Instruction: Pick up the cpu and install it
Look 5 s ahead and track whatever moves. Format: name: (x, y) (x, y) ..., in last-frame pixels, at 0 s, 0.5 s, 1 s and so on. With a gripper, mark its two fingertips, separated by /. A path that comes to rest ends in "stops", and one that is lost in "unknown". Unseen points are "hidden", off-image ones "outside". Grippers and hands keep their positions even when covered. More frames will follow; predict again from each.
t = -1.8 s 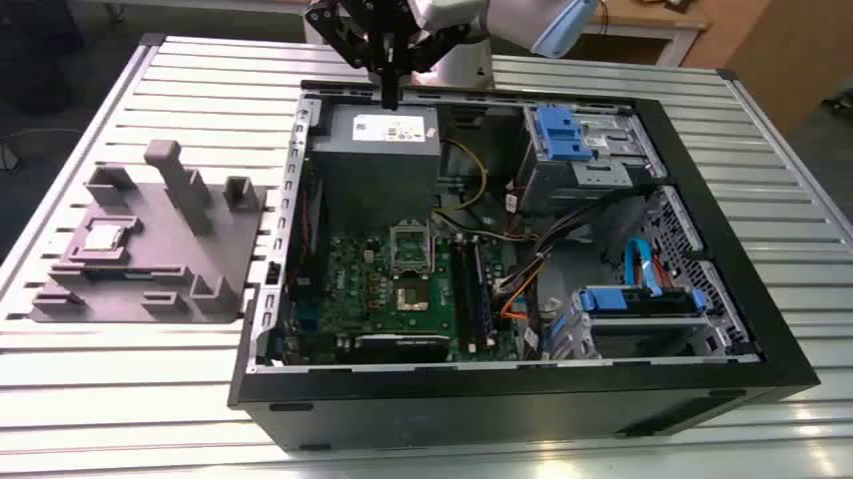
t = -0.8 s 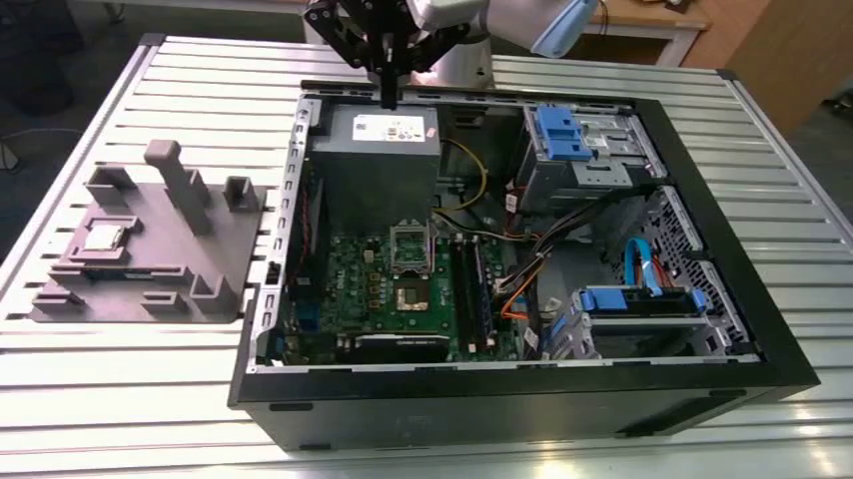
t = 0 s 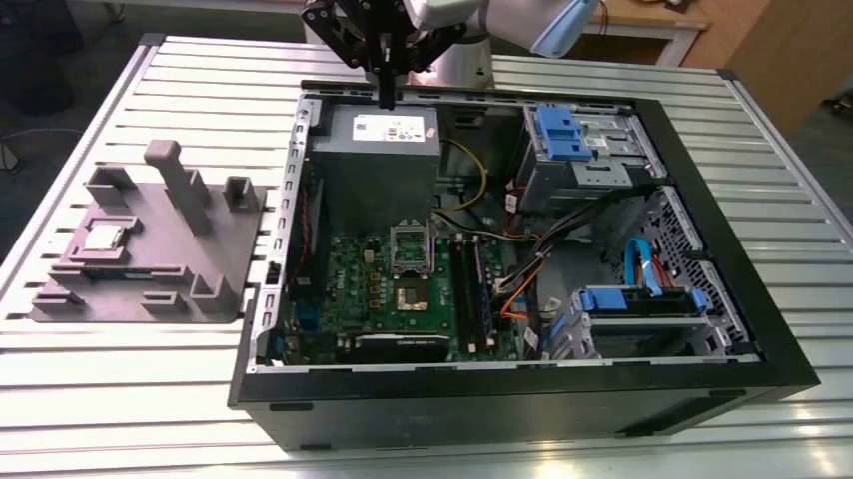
gripper: (388, 107)/(388, 107) (385, 108)/(384, 108) (376, 108)/(376, 108) (368, 108)/(368, 108) (364, 108)/(364, 108) (362, 108)/(362, 108) (361, 108)/(361, 108) stops

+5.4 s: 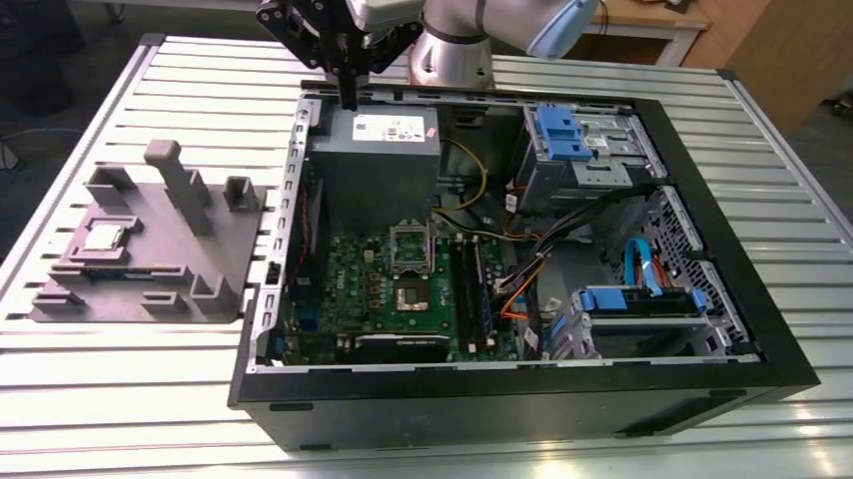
gripper: (352, 109)/(352, 109) (349, 109)/(348, 109) (348, 109)/(347, 109) (347, 109)/(347, 109) (344, 109)/(344, 109) (341, 109)/(341, 109) (338, 110)/(338, 110) (336, 110)/(336, 110) stops

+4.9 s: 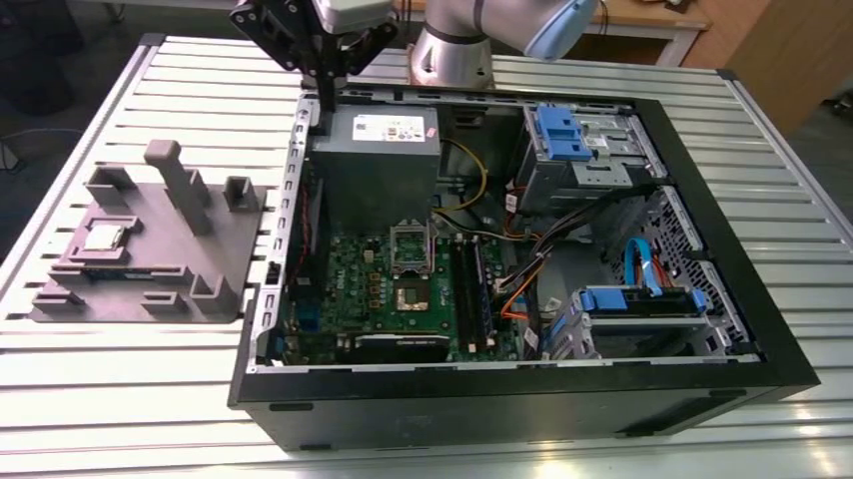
gripper: (332, 111)/(332, 111) (329, 111)/(329, 111) (328, 111)/(328, 111) (327, 112)/(326, 112) (326, 112)/(326, 112) (325, 112)/(325, 112) (325, 112)/(325, 112) (325, 112)/(325, 112) (320, 113)/(320, 113) (312, 113)/(312, 113) (307, 114)/(307, 114)

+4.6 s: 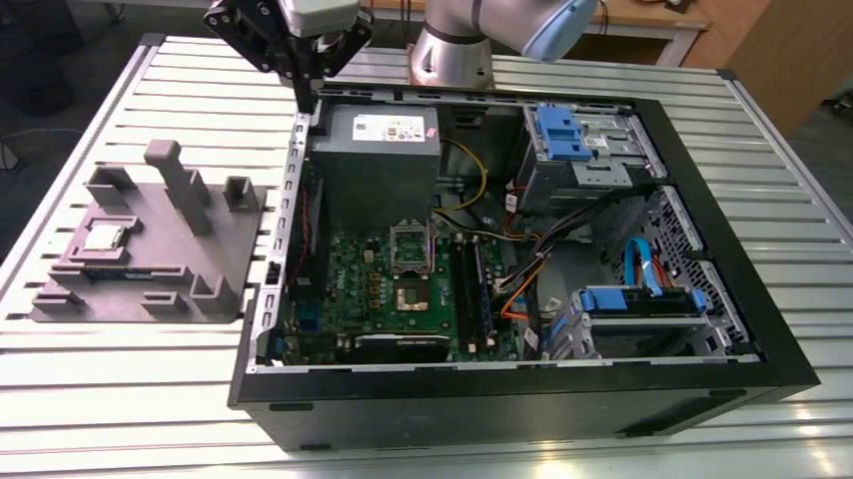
gripper: (311, 113)/(310, 113) (306, 114)/(306, 114) (303, 114)/(303, 114) (302, 115)/(301, 115) (300, 116)/(300, 116) (298, 116)/(298, 116) (296, 117)/(296, 117) (295, 117)/(294, 117) stops

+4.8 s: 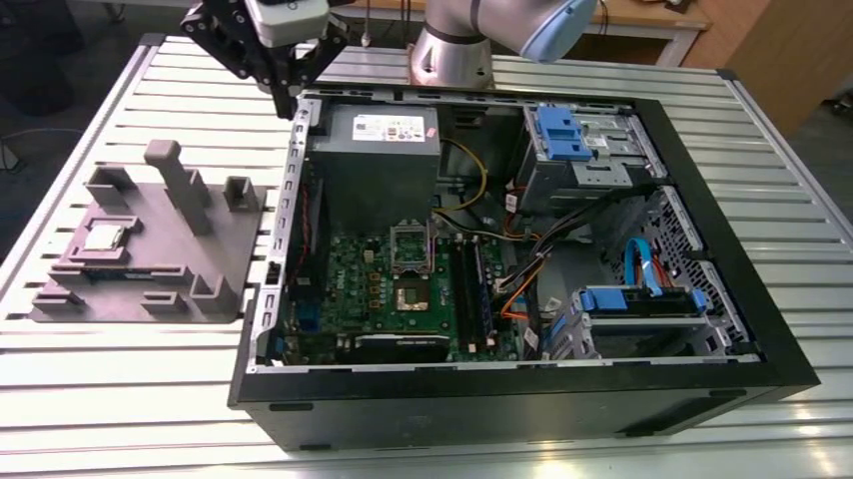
gripper: (290, 119)/(290, 119) (289, 120)/(289, 120) (288, 120)/(287, 120) (286, 121)/(286, 121) (284, 121)/(284, 121) (281, 121)/(281, 121) (280, 122)/(280, 122) (280, 121)/(280, 120) (279, 120)/(278, 120) (271, 119)/(271, 119) (265, 119)/(265, 119)

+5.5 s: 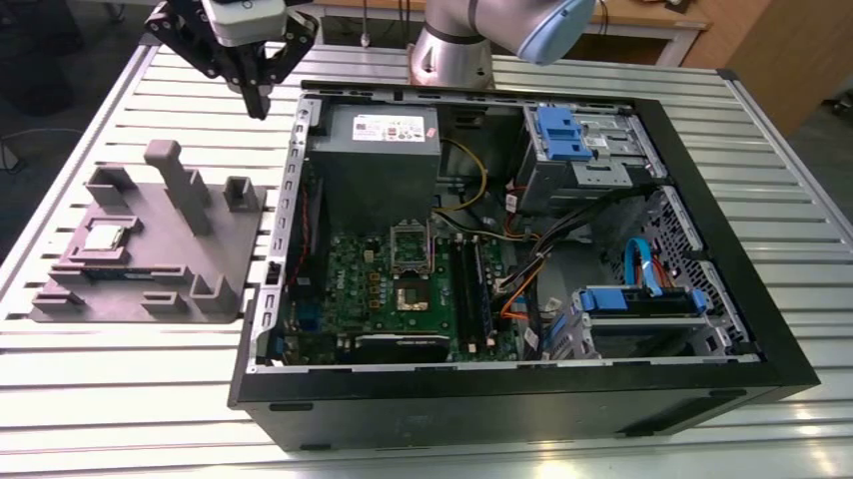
gripper: (263, 119)/(263, 119) (262, 119)/(262, 119) (261, 119)/(261, 119) (260, 119)/(260, 119) (259, 118)/(259, 118) (258, 117)/(258, 117) (251, 117)/(251, 117) (248, 117)/(247, 117) stops

